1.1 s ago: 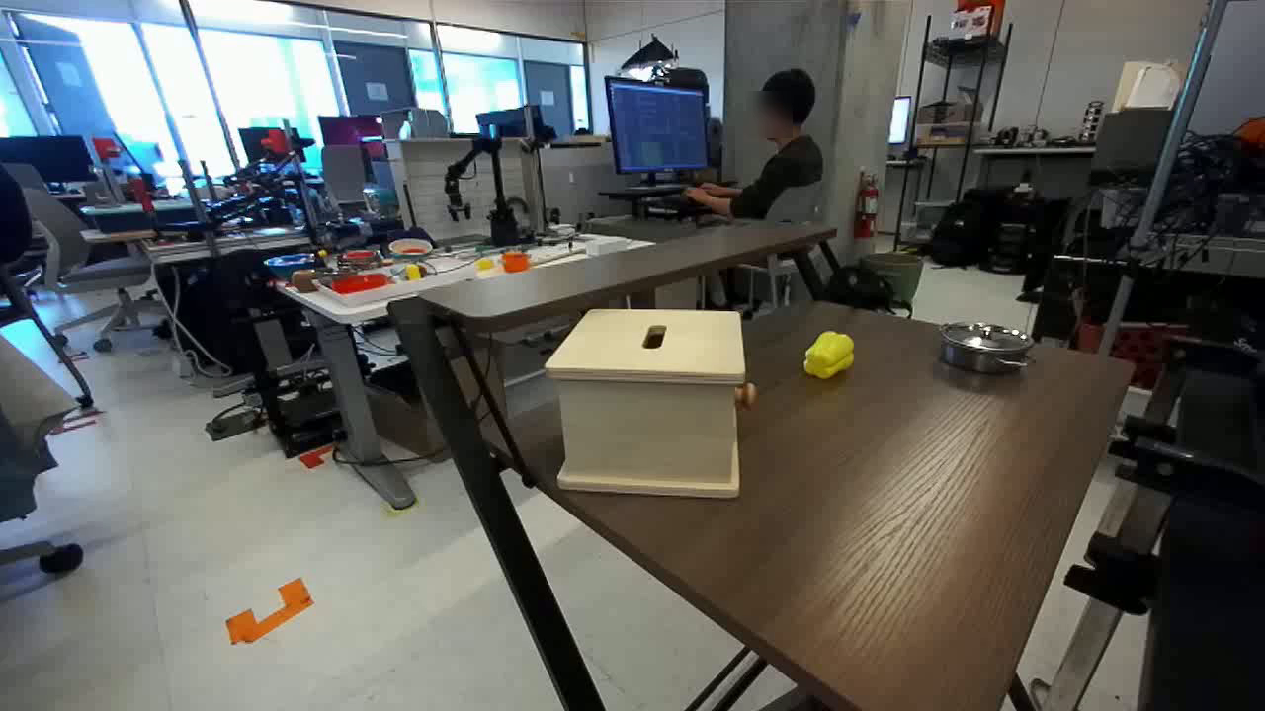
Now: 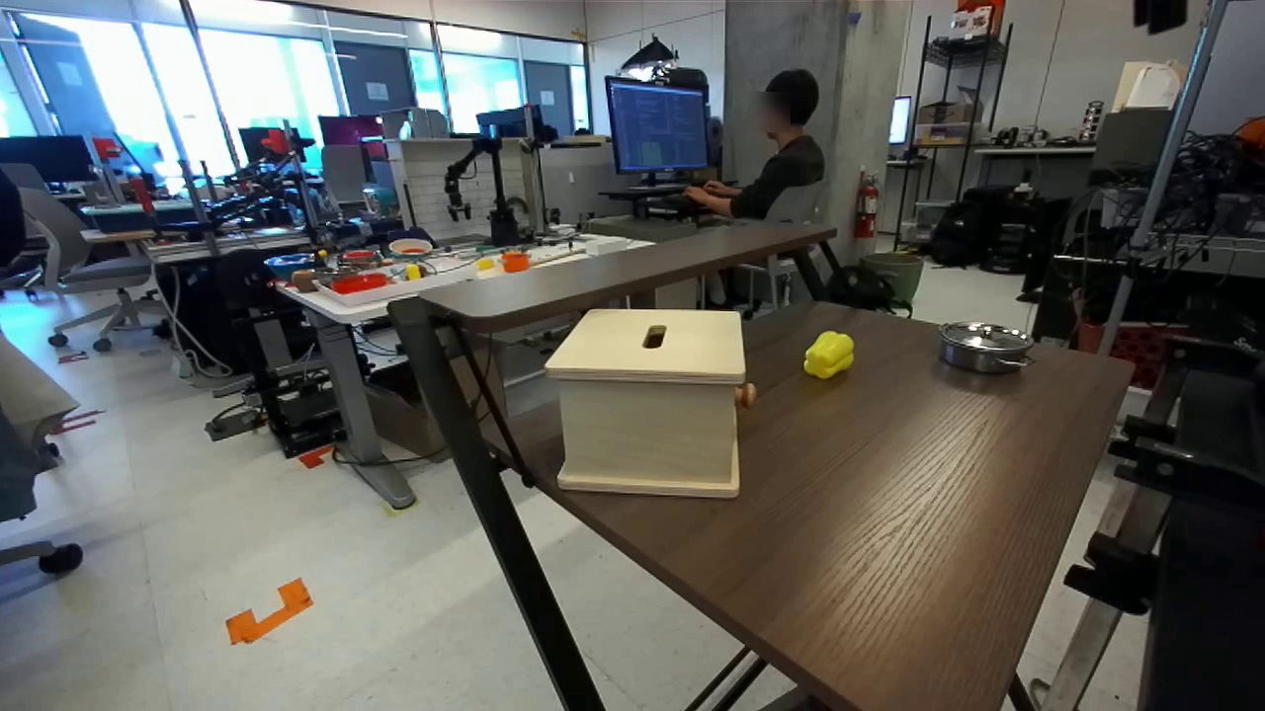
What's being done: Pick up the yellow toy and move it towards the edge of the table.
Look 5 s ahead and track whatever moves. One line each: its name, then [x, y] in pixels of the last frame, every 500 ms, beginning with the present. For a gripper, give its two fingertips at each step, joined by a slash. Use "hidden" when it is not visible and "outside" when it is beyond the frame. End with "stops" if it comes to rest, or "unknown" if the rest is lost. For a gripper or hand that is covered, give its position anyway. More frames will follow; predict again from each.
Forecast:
gripper: [1150, 21]/[1166, 30] [1106, 73]/[1119, 88] [1077, 113]/[1118, 127] [962, 213]/[1011, 238] [856, 250]/[887, 283] [850, 306]/[882, 328] [848, 305]/[882, 324] [838, 314]/[877, 338] [833, 320]/[872, 345] [823, 332]/[860, 358] [830, 342]/[849, 357]

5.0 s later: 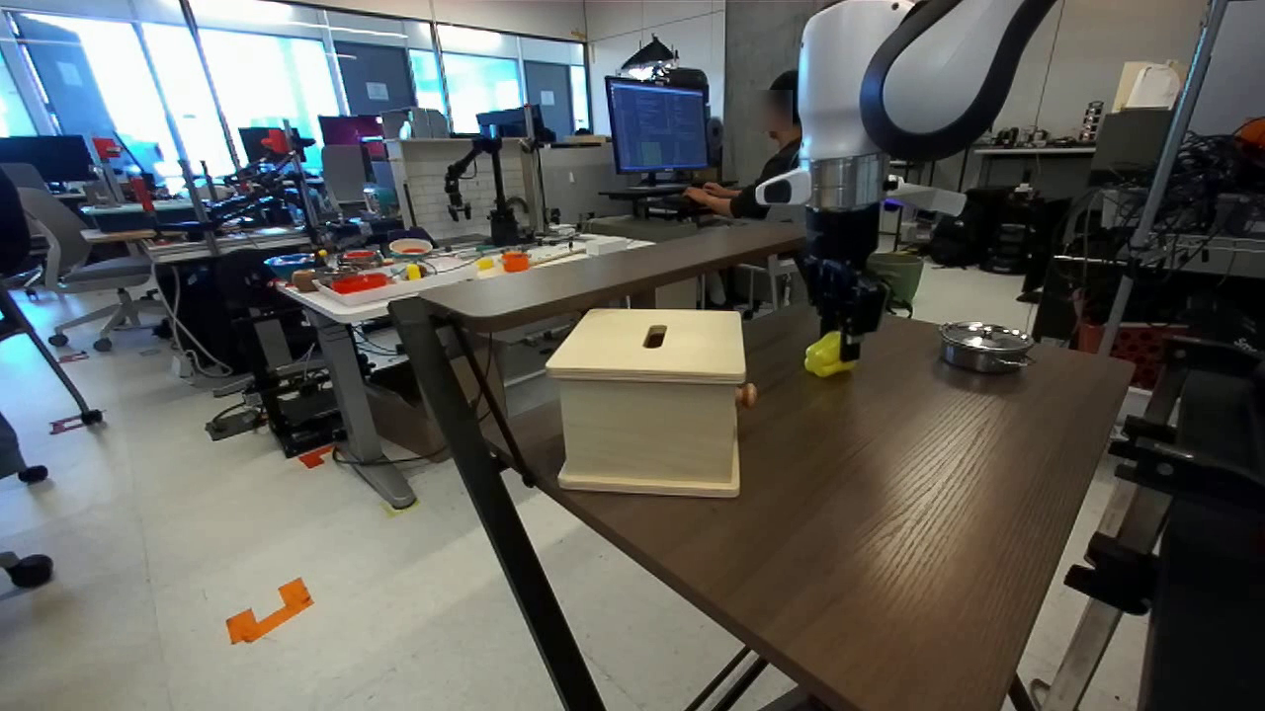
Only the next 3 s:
yellow toy: [830, 354] [841, 344] [908, 342] [978, 340] [1000, 407] [1019, 479] [961, 492]
gripper: [830, 342]/[849, 357] [839, 332]/[859, 347] [871, 293]/[903, 307] [953, 318]/[1011, 330] [995, 398]/[1072, 413] [981, 457]/[1059, 473] [920, 468]/[988, 487]

